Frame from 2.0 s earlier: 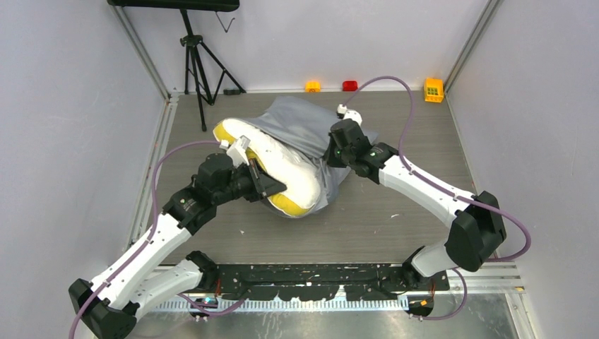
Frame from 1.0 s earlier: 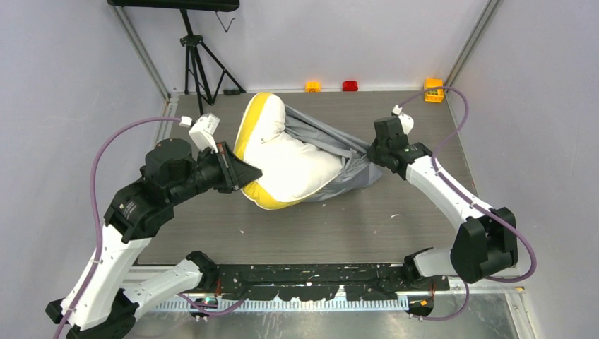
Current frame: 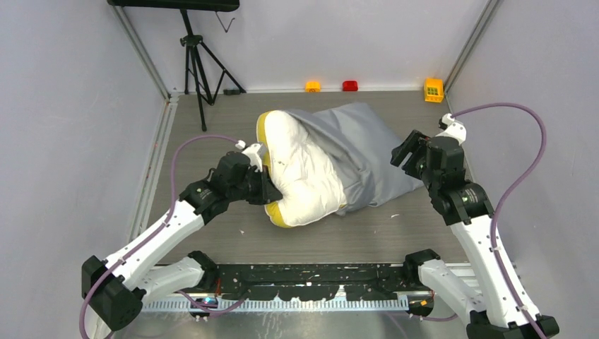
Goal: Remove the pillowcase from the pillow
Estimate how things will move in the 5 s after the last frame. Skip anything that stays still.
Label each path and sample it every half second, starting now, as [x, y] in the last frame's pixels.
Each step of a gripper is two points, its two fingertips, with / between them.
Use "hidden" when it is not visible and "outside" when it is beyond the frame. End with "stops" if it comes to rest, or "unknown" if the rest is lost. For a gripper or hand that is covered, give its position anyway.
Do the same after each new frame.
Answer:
white pillow with yellow edge: [312, 165] [306, 180] [305, 183] [305, 185] [309, 184] [304, 191] [302, 192] [299, 193] [296, 190] stops
gray pillowcase: [356, 157] [349, 159] [347, 160] [346, 160] [350, 159] [370, 174] [367, 179] [363, 184] stops
robot's left gripper: [279, 195]/[280, 195] [264, 211]/[281, 212] [240, 192]/[263, 183] [249, 187]/[266, 176] [266, 177]/[267, 177] [255, 185]/[256, 185] [249, 186]/[249, 186] [246, 186]/[247, 186] [237, 173]/[253, 164] [222, 200]/[246, 187] [245, 227]/[266, 213]
robot's right gripper: [394, 151]/[414, 160] [339, 151]/[363, 152] [292, 158]/[313, 150] [287, 164]/[301, 156] [326, 142]/[326, 142] [369, 139]/[369, 139] [387, 140]/[396, 144] [362, 149]/[385, 157] [352, 168]/[375, 174] [367, 177]/[393, 185] [357, 191]/[381, 198]

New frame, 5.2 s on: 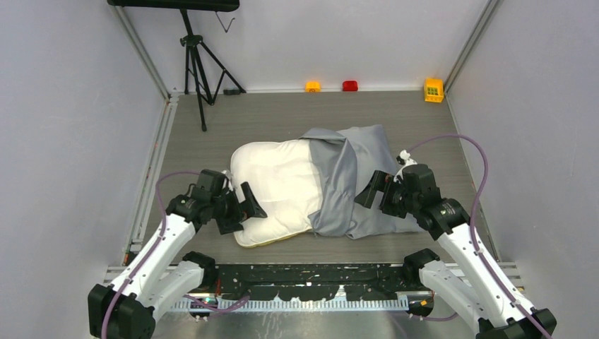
white pillow with yellow edge: [297, 188] [297, 188] [297, 187] [298, 186] [291, 183] [280, 180] [270, 179] [270, 178] [270, 178] [246, 171] [247, 173]
gray pillowcase: [358, 184] [358, 184] [358, 184] [360, 184] [350, 186] [335, 188] [326, 186] [326, 185] [325, 184] [301, 182] [303, 179]
robot's left gripper: [244, 227]/[266, 215] [242, 229]/[264, 217] [249, 227]/[269, 213] [249, 224]/[268, 209] [255, 219]/[260, 215] [227, 202]/[227, 202] [223, 202]/[224, 201] [223, 200]/[224, 199] [223, 200]/[223, 199] [195, 186]/[196, 185] [200, 190]/[201, 189]
robot's right gripper: [356, 199]/[379, 206] [351, 197]/[372, 207] [339, 192]/[364, 199] [342, 187]/[364, 194] [360, 189]/[360, 189] [413, 182]/[413, 182] [358, 180]/[383, 185] [337, 202]/[360, 204] [363, 211]/[363, 211] [425, 172]/[425, 172] [365, 189]/[391, 192]

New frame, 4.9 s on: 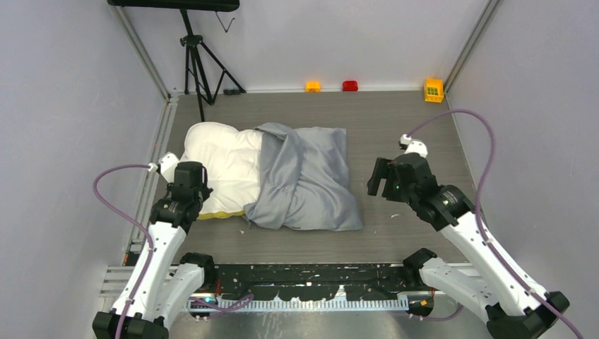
white pillow with yellow edge: [247, 173] [249, 173] [251, 173] [251, 173] [251, 173] [249, 170] [246, 163] [238, 180] [248, 194] [245, 199] [245, 199]
gray pillowcase: [303, 179] [304, 178] [306, 177] [306, 177] [306, 177] [311, 171] [321, 162] [337, 183] [350, 194] [354, 199] [354, 199]
robot's left gripper: [200, 189]/[200, 188] [203, 190]/[204, 189] [205, 191]/[206, 190] [205, 191]/[206, 190] [205, 191]/[206, 190] [206, 191]/[207, 190] [201, 177]/[202, 177] [167, 177]/[168, 176] [169, 183]/[194, 165] [215, 170]/[240, 157] [255, 183]/[280, 180]
robot's right gripper: [370, 183]/[396, 187] [339, 216]/[364, 215] [336, 228]/[360, 226] [345, 200]/[368, 208] [348, 187]/[367, 200] [353, 200]/[353, 200] [391, 151]/[391, 151] [444, 148]/[444, 148] [424, 134]/[442, 152] [358, 154]/[380, 165] [316, 180]/[338, 183]

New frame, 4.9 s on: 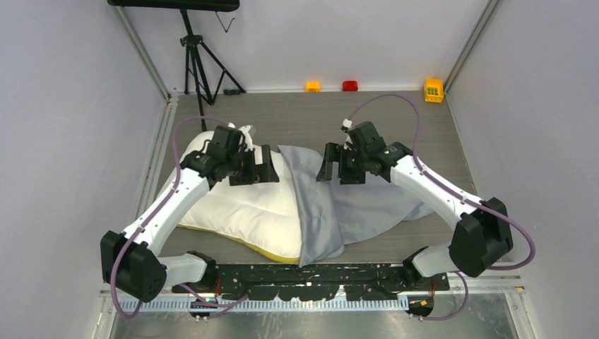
white pillow with yellow edge: [245, 199] [245, 198] [240, 198] [242, 197] [240, 189] [231, 170] [234, 147] [248, 146] [261, 145] stops
gray pillowcase: [354, 199] [354, 199] [355, 199] [362, 196] [377, 185] [405, 157] [443, 111] [428, 124] [414, 137] stops
robot's left gripper: [253, 182]/[278, 179] [262, 198]/[286, 198] [267, 213]/[291, 229] [280, 222]/[300, 241] [285, 229]/[286, 229] [264, 186]/[265, 186] [280, 133]/[281, 132] [278, 125]/[303, 121] [240, 169]/[267, 172] [221, 171]/[249, 173] [202, 170]/[229, 167]
robot's right gripper: [318, 179]/[340, 182] [317, 183]/[322, 184] [334, 173]/[334, 173] [353, 168]/[353, 168] [392, 157]/[393, 157] [447, 99]/[447, 99] [456, 32]/[457, 33] [401, 94]/[421, 107] [392, 154]/[410, 166] [399, 159]/[421, 168] [398, 164]/[416, 170]

